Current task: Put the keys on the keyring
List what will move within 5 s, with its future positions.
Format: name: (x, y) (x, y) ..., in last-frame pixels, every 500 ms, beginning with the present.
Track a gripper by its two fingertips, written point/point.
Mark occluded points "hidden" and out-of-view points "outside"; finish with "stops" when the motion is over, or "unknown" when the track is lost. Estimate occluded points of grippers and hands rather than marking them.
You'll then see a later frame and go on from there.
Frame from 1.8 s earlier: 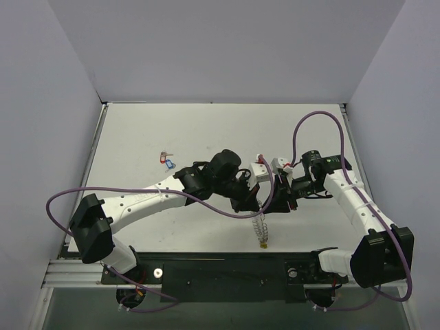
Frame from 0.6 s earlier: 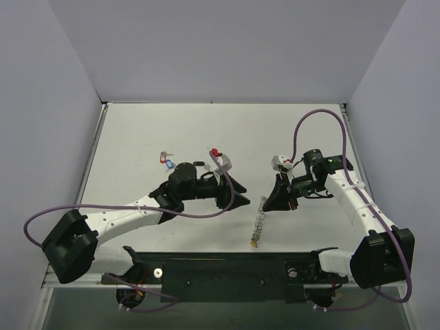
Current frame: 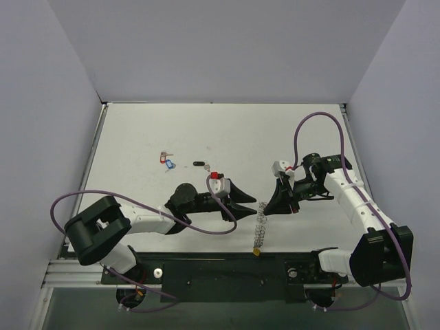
robot's left gripper: (256, 200)/(257, 211) (260, 205)/(260, 215) (261, 211)/(261, 215) (262, 214)/(262, 214) (256, 206)/(256, 206) (255, 208)/(255, 208) (253, 216)/(253, 216) (258, 214)/(258, 214) (261, 211)/(261, 211) stops
robot's right gripper: (264, 213)/(264, 211) (264, 213)/(264, 211) (264, 213)/(264, 211) (264, 213)/(264, 211) (267, 215)/(265, 207) (272, 216)/(269, 200) (268, 216)/(265, 204) (266, 214)/(263, 206) stops

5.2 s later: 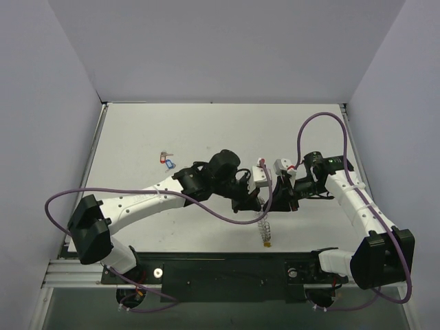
large wire keyring with yellow tag: (263, 220) (262, 222) (258, 222) (257, 220) (262, 223) (263, 222) (252, 220) (247, 228) (247, 226) (255, 218) (265, 224)
robot's left gripper: (260, 208)/(260, 208) (246, 197)/(250, 211) (255, 198)/(257, 209) (259, 202)/(261, 210) (262, 205)/(263, 209) (264, 208)/(264, 208) (256, 211)/(256, 211) (247, 217)/(247, 217) (248, 214)/(248, 214) (261, 204)/(261, 204) (265, 212)/(265, 212)
robot's right gripper: (263, 211)/(262, 209) (263, 210)/(263, 208) (264, 210)/(263, 208) (264, 210)/(263, 208) (264, 210)/(263, 208) (264, 211)/(264, 209) (273, 215)/(271, 197) (281, 207)/(284, 190) (282, 208)/(284, 191) (279, 215)/(277, 195) (270, 209)/(268, 201)

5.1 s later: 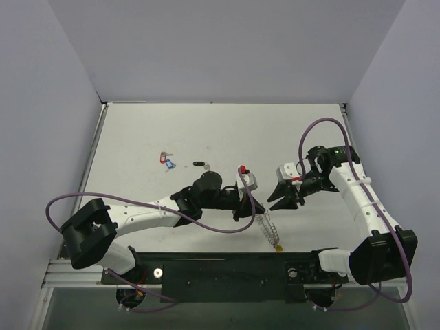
large wire keyring with yellow tag: (267, 226) (265, 222) (260, 221) (266, 224) stops
robot's left gripper: (264, 211)/(264, 211) (264, 207)/(264, 207) (267, 210)/(267, 210) (268, 210)/(268, 210) (269, 210)/(269, 210) (270, 209)/(270, 209) (269, 204)/(270, 208) (267, 202)/(268, 208) (267, 205)/(269, 211) (271, 206)/(271, 209) (271, 208)/(271, 208)
robot's right gripper: (270, 209)/(268, 202) (272, 218)/(270, 211) (272, 216)/(270, 208) (272, 215)/(270, 209) (271, 213)/(270, 211) stops

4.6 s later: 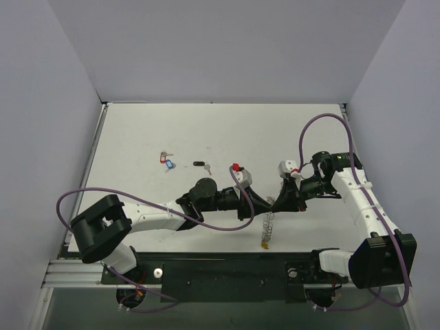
large wire keyring with yellow tag: (268, 221) (268, 221) (268, 222) (267, 221) (265, 221) (261, 220) (252, 214) (244, 215) (238, 213) stops
robot's left gripper: (271, 207)/(271, 209) (271, 208)/(271, 208) (270, 207)/(270, 208) (270, 206)/(270, 208) (270, 207)/(270, 207) (263, 208)/(263, 208) (254, 200)/(254, 200) (245, 199)/(245, 199) (238, 198)/(238, 198) stops
robot's right gripper: (271, 211)/(271, 209) (272, 211)/(271, 209) (272, 211)/(271, 209) (271, 211)/(271, 209) (272, 210)/(271, 208) (277, 211)/(276, 197) (287, 200)/(289, 191) (294, 182)/(301, 180) (287, 173)/(294, 175) (285, 175)/(291, 177) (285, 177)/(290, 179)

